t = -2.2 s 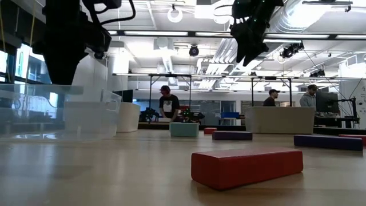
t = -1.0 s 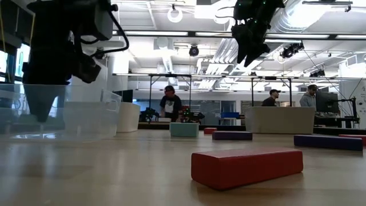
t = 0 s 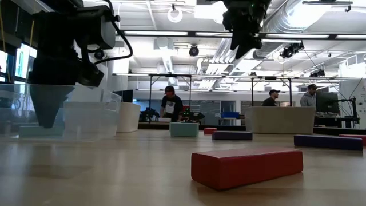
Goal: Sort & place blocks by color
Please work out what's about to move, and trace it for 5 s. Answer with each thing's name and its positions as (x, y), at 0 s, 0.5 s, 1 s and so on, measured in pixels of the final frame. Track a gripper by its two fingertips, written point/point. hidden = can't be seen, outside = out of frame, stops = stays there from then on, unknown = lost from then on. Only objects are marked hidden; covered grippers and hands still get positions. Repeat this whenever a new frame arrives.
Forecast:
purple block: (232, 136) (232, 136) (232, 136) (232, 136) (232, 136) (232, 136) (232, 136) (232, 136) (231, 135) (225, 129) (218, 107)
robot's left gripper: (47, 128)/(48, 128) (67, 119)/(67, 118) (80, 105)/(81, 102) (102, 78)/(102, 74) (123, 57)/(125, 53) (123, 58)/(125, 53) (125, 60)/(128, 56) (126, 61)/(128, 57) (126, 61)/(129, 58) (126, 61)/(129, 58) (128, 63)/(131, 60)
robot's right gripper: (232, 50)/(236, 59) (234, 34)/(236, 46) (250, 45)/(247, 55) (245, 73)/(239, 80) (238, 100)/(233, 102) (237, 111)/(233, 112) (236, 120)/(232, 120) (236, 135)/(233, 134) (242, 144)/(239, 143) (230, 131)/(229, 130) (221, 107)/(221, 106)

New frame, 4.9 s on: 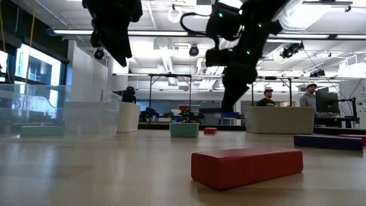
purple block: (217, 110) (221, 92) (242, 85) (262, 85) (273, 109) hidden hidden hidden hidden hidden hidden
robot's left gripper: (127, 62)/(130, 59) (129, 67)/(132, 64) (129, 69)/(133, 67) (128, 71)/(133, 69) (152, 59)/(155, 55) (170, 47)/(173, 43) (176, 67)/(180, 64) (179, 85)/(183, 81) (179, 87)/(184, 82) (181, 85)/(183, 82) (183, 102)/(183, 100)
robot's right gripper: (223, 112)/(223, 112) (227, 92)/(228, 91) (245, 79)/(246, 77) (267, 89)/(269, 89) (274, 111)/(277, 110) (279, 117)/(282, 117) (281, 123)/(283, 123) (281, 124)/(284, 124) (272, 117)/(278, 117) (267, 99)/(274, 100) (247, 81)/(254, 83)

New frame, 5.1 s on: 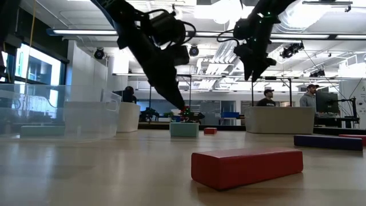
mint green block: (184, 130) (184, 130) (184, 130) (184, 130) (177, 118) (165, 99) (153, 80) (126, 78) (89, 87) (52, 97) (43, 107)
robot's left gripper: (183, 107)/(182, 105) (181, 122)/(180, 123) (184, 122)/(182, 123) (183, 132)/(182, 134) (183, 132)/(183, 133) (181, 108)/(181, 108) (157, 81)/(157, 81) (119, 68)/(119, 68) (79, 80)/(79, 80) (47, 95)/(47, 95) (38, 110)/(38, 110)
robot's right gripper: (246, 81)/(252, 82) (243, 80)/(249, 82) (242, 80)/(249, 81) (242, 80)/(249, 81) (242, 80)/(249, 81) (242, 80)/(248, 81) (236, 78)/(242, 80) (230, 75)/(236, 78) (225, 71)/(231, 75) (219, 65)/(226, 71) (216, 54)/(224, 62)

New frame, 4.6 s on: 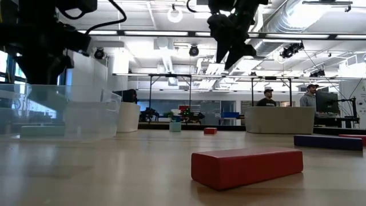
mint green block: (45, 98) (42, 109) (40, 116) (39, 121) (37, 125) stops
purple block: (328, 142) (328, 142) (328, 142) (328, 142) (328, 142) (328, 142) (328, 142) (328, 142) (324, 142) (317, 135) (280, 111)
robot's left gripper: (45, 100)/(45, 100) (37, 112)/(37, 112) (37, 112)/(36, 112) (37, 112)/(30, 112) (36, 112)/(29, 112) (36, 112)/(28, 112) (36, 112)/(28, 112) (36, 112)/(28, 112) (36, 112)/(28, 112) (36, 112)/(28, 112) (43, 107)/(35, 106)
robot's right gripper: (218, 63)/(225, 69) (218, 52)/(226, 60) (248, 40)/(256, 49) (285, 27)/(289, 39) (318, 26)/(319, 38) (330, 63)/(328, 69) (341, 107)/(337, 109) (341, 134)/(338, 134) (347, 148)/(348, 148) (340, 141)/(340, 142) (296, 116)/(297, 117)

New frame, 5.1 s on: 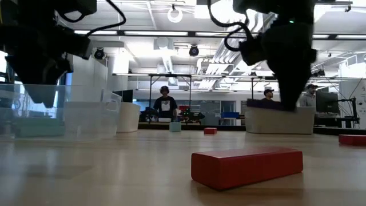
purple block: (271, 105) (250, 91) (235, 79) (245, 75) (261, 88) (269, 101) hidden hidden hidden hidden hidden
robot's left gripper: (46, 104)/(39, 103) (63, 85)/(58, 83) (94, 73)/(93, 71) (103, 75)/(104, 73) (104, 77)/(105, 76) (104, 77)/(106, 76) (112, 75)/(113, 74) (134, 66)/(137, 64) (149, 58)/(153, 54) (147, 62)/(152, 57) (159, 44)/(166, 38)
robot's right gripper: (285, 110)/(287, 111) (254, 93)/(255, 94) (243, 83)/(244, 83) (251, 76)/(253, 76) (268, 94)/(270, 94) (276, 108)/(279, 108) (281, 120)/(284, 119) (282, 123)/(286, 123) (283, 123)/(287, 123) (272, 109)/(278, 108) (258, 90)/(264, 91)

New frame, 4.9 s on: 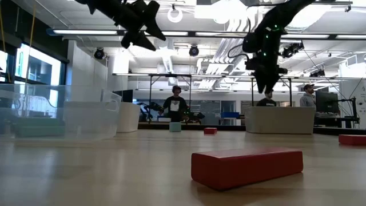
mint green block: (175, 127) (175, 127) (175, 127) (175, 127) (175, 127) (175, 127) (175, 127) (176, 127) (176, 125) (170, 113) (157, 89)
robot's left gripper: (158, 46)/(165, 40) (165, 44)/(172, 40) (176, 74)/(184, 72) (180, 96)/(187, 95) (177, 108)/(184, 107) (173, 118)/(181, 118) (171, 128)/(178, 129) (175, 127)/(177, 128) (178, 128)/(178, 128) (171, 114)/(171, 114) (156, 89)/(156, 89)
robot's right gripper: (260, 94)/(267, 94) (255, 87)/(261, 87) (255, 87)/(261, 87) (255, 87)/(261, 87) (254, 87)/(261, 87) (254, 87)/(261, 87) stops

